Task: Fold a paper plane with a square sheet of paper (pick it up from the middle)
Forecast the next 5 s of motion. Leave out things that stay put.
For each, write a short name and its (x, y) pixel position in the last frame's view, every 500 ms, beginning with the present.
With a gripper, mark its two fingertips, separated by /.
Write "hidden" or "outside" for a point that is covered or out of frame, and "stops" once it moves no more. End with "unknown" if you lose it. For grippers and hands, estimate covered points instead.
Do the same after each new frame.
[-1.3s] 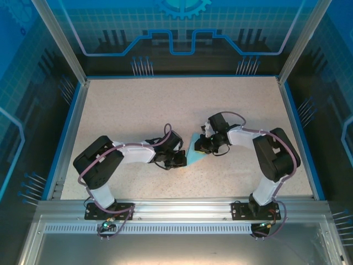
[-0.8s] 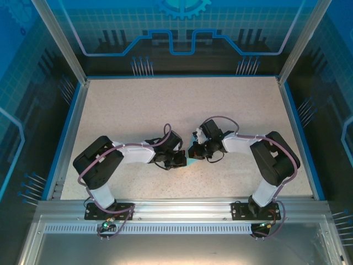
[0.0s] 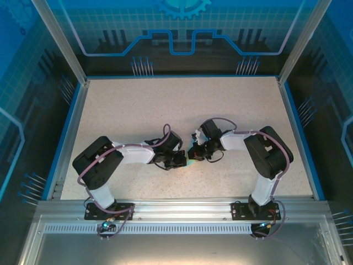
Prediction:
light blue folded paper: (197, 149) (197, 149) (197, 149) (197, 149) (197, 149) (196, 148) (194, 146) (191, 123) (189, 119) (189, 120) (188, 123)
robot's left gripper: (184, 165)/(185, 165) (184, 165)/(185, 165) (184, 165)/(185, 165) (179, 151)/(190, 149) (162, 152)/(178, 147) (162, 151)/(177, 144) (167, 151)/(180, 143) (175, 142)/(183, 134) (182, 134)/(185, 130) (183, 132)/(184, 131) (183, 131)/(184, 130)
robot's right gripper: (188, 159)/(188, 159) (199, 144)/(200, 144) (209, 132)/(211, 133) (204, 137)/(214, 142) (194, 147)/(203, 151) (192, 145)/(199, 149) (190, 141)/(191, 142) (189, 119)/(189, 119) (187, 114)/(187, 114) (186, 115)/(187, 116) (185, 118)/(185, 119)

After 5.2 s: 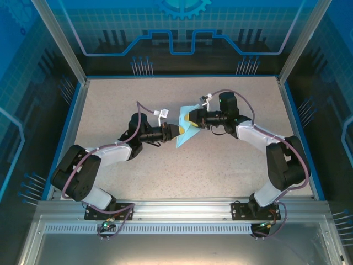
light blue folded paper: (188, 124) (171, 126) (154, 128) (159, 135) (169, 138) (171, 139) (171, 139) (172, 141) (176, 144) stops
robot's left gripper: (183, 131)/(184, 131) (172, 130)/(173, 130) (147, 137)/(149, 137) (155, 143)/(159, 144) (166, 141)/(179, 143) (149, 138)/(163, 133) (143, 142)/(155, 134) (146, 141)/(158, 133) (157, 142)/(166, 136) (165, 147)/(173, 142) (167, 150)/(174, 144)
robot's right gripper: (185, 119)/(186, 120) (198, 117)/(208, 122) (208, 127)/(220, 132) (210, 132)/(222, 137) (209, 133)/(222, 138) (177, 134)/(187, 133) (164, 146)/(170, 145) (169, 147)/(175, 146) (177, 152)/(181, 151) stops

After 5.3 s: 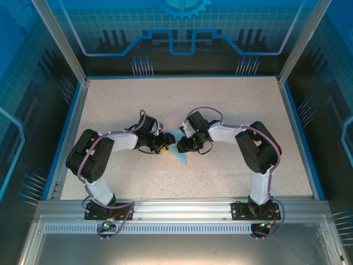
robot's left gripper: (168, 149)/(175, 144) (171, 146)/(174, 144) (172, 148)/(172, 148) (173, 147)/(174, 147) (174, 144)/(174, 144) (173, 145)/(173, 145) (172, 145)/(174, 144) (159, 138)/(168, 130) (159, 143)/(169, 136) (164, 146)/(172, 140) (166, 146)/(174, 141)
robot's right gripper: (179, 151)/(183, 151) (179, 151)/(183, 151) (180, 144)/(188, 142) (183, 151)/(196, 141) (176, 155)/(181, 148) (176, 149)/(179, 146) (178, 149)/(178, 148) (181, 144)/(181, 144) (180, 148)/(180, 148) (181, 152)/(182, 151) (182, 151)/(183, 151)

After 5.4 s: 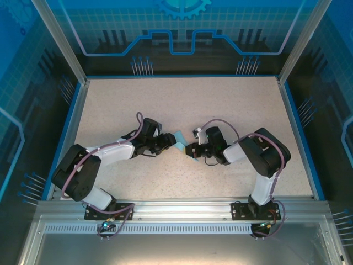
light blue folded paper: (184, 145) (184, 143) (185, 142) (187, 141) (187, 141) (188, 140) (188, 140) (189, 140) (192, 138) stops
robot's left gripper: (168, 147)/(175, 142) (171, 149)/(177, 145) (176, 144)/(180, 142) (179, 142)/(183, 140) (181, 140)/(184, 138) (182, 140)/(185, 138) (183, 139)/(186, 137) (183, 138)/(186, 136) (183, 137)/(186, 135) (185, 137)/(188, 136) (190, 138)/(191, 137)
robot's right gripper: (184, 150)/(184, 150) (185, 148)/(185, 148) (188, 147)/(188, 147) (188, 146)/(188, 146) (188, 145)/(189, 146) (188, 144)/(190, 145) (187, 147)/(190, 146) (190, 146)/(190, 146) (192, 144)/(192, 144) stops

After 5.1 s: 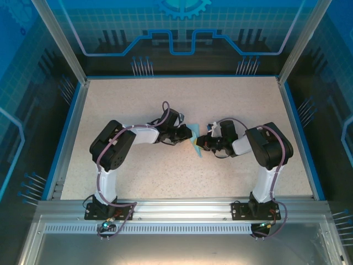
light blue folded paper: (194, 137) (194, 137) (194, 137) (191, 139) (185, 142) (179, 146) (176, 148) (179, 147) (181, 145) stops
robot's left gripper: (190, 137)/(192, 136) (191, 137)/(193, 136) (192, 137)/(193, 136) (192, 137)/(194, 136) (191, 136)/(193, 136) (173, 130)/(177, 128) (168, 136)/(173, 134) (167, 141)/(171, 139) (170, 144)/(173, 143) (172, 142)/(174, 141) (176, 142)/(178, 141)
robot's right gripper: (194, 143)/(194, 143) (194, 143)/(194, 143) (194, 143)/(195, 143) (194, 142)/(196, 143) (194, 143)/(195, 143) (188, 146)/(188, 146) (180, 153)/(180, 153) (182, 154)/(182, 154) (183, 152)/(183, 152) stops

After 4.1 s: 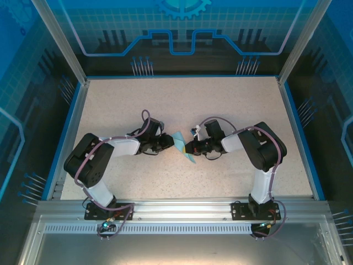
robot's left gripper: (170, 145)/(173, 143) (173, 143)/(175, 142) (176, 142)/(178, 141) (177, 143)/(179, 142) (177, 143)/(179, 142) (177, 143)/(179, 142) (177, 143)/(179, 142) (177, 143)/(180, 141) (176, 140)/(179, 138) (179, 136)/(182, 135) (182, 142)/(185, 141)
robot's right gripper: (183, 152)/(183, 152) (184, 151)/(184, 151) (185, 150)/(185, 150) (185, 150)/(185, 150) (185, 150)/(185, 150) (187, 148)/(189, 149) (189, 153)/(190, 153) (190, 153)/(190, 153) (192, 155)/(192, 155) (191, 153)/(191, 153) (189, 150)/(189, 150)

